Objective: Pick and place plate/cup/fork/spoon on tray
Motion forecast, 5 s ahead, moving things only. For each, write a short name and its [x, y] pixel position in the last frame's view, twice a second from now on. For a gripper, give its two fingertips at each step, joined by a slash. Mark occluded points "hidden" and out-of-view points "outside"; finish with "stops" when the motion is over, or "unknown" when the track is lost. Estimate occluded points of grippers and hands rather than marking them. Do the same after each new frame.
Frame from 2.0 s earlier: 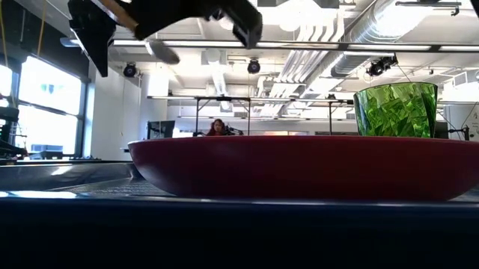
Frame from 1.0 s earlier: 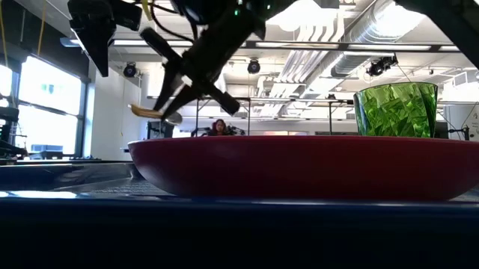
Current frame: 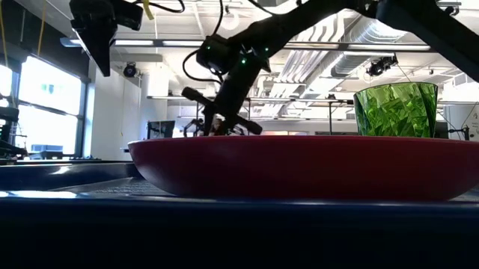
robot's left gripper: [107, 75]/[107, 74] [107, 75]/[107, 74] [108, 75]/[107, 74] [110, 75]/[109, 74] [112, 75]/[111, 74] [115, 75]/[114, 74] [131, 74]/[131, 73] [152, 102]/[160, 99] [181, 132]/[191, 130] [203, 151]/[213, 148] [202, 166]/[212, 163]
robot's right gripper: [204, 145]/[205, 145] [210, 160]/[211, 160] [213, 169]/[214, 170] [209, 168]/[217, 172] [210, 155]/[220, 159] [226, 113]/[236, 116] [262, 66]/[271, 68] [303, 7]/[311, 10] outside stops

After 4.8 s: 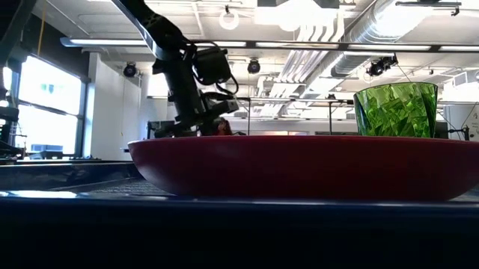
spoon with wooden handle: hidden hidden hidden hidden hidden hidden hidden [153, 110] [129, 101] [103, 98] [87, 125]
robot's left gripper: [202, 161]/[212, 158] [203, 166]/[213, 163] [203, 165]/[213, 163] [202, 176]/[212, 174] [196, 178]/[203, 179] [195, 178]/[198, 178] [194, 147]/[197, 147] [159, 116]/[163, 115] [134, 112]/[139, 110] [113, 98]/[119, 96] [103, 136]/[110, 133]

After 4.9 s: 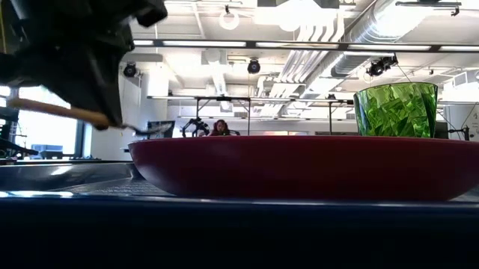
spoon with wooden handle: [90, 117] [75, 155] [74, 181] stops
red plate: [310, 167] [310, 167] [311, 167] [315, 167] [312, 168] [305, 168] [299, 168] stops
robot's left gripper: [108, 128]/[115, 124] [98, 162]/[107, 158] [87, 188]/[98, 185] [77, 191]/[87, 188] [70, 193]/[89, 188] [61, 186]/[83, 181] [67, 175]/[87, 170] [79, 142]/[98, 135] [86, 140]/[105, 131] [92, 143]/[94, 142] [90, 160]/[90, 160]

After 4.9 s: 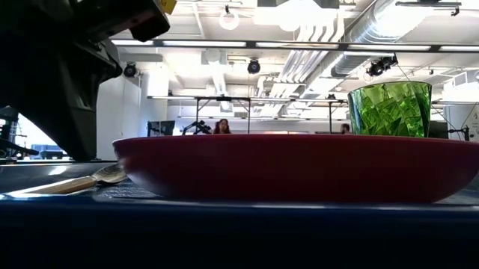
robot's left gripper: [89, 159]/[89, 159] [90, 165]/[90, 165] [89, 180]/[89, 180] [81, 181]/[81, 181] [71, 184]/[71, 184] [74, 182]/[74, 182] [73, 123]/[73, 123] [118, 21]/[118, 21] [100, 19]/[100, 19] [106, 30]/[109, 28] [110, 36]/[115, 33]
robot's right gripper: outside outside outside outside outside outside outside outside [378, 33]/[386, 37] [400, 70]/[405, 71] [389, 87]/[391, 89]

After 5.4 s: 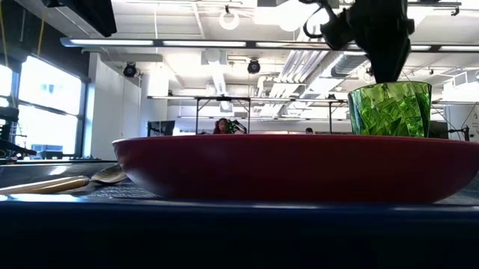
robot's left gripper: [111, 36]/[115, 33] [111, 36]/[115, 33] [111, 36]/[115, 33] [112, 36]/[116, 33] [112, 36]/[116, 33] [112, 36]/[115, 33] [111, 36]/[115, 33] [108, 35]/[112, 31] [124, 38]/[129, 32] [143, 92]/[148, 88] [136, 141]/[142, 140]
robot's right gripper: [383, 94]/[386, 97] [392, 112]/[395, 114] [392, 115]/[392, 115] [390, 107]/[390, 107] [390, 106]/[391, 106] [391, 108]/[392, 108] [388, 109]/[391, 109] [373, 82]/[376, 83] [338, 31]/[342, 35] [326, 10]/[330, 15] [327, 13]/[331, 17]

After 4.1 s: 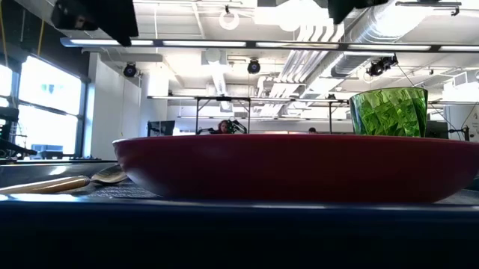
red plate: [299, 168] [299, 168] [299, 168] [299, 168] [308, 168] [318, 168] [328, 168] [342, 168] stops
robot's left gripper: [129, 46]/[134, 40] [141, 105]/[146, 102] [137, 145]/[142, 144] [149, 148]/[155, 147] [151, 148]/[157, 147] [156, 156]/[162, 155] [166, 158]/[172, 156] [174, 157]/[181, 154] [160, 144]/[167, 142] [95, 100]/[100, 98] [0, 63]/[4, 62]
robot's right gripper: [333, 21]/[337, 26] [327, 12]/[331, 17] stops

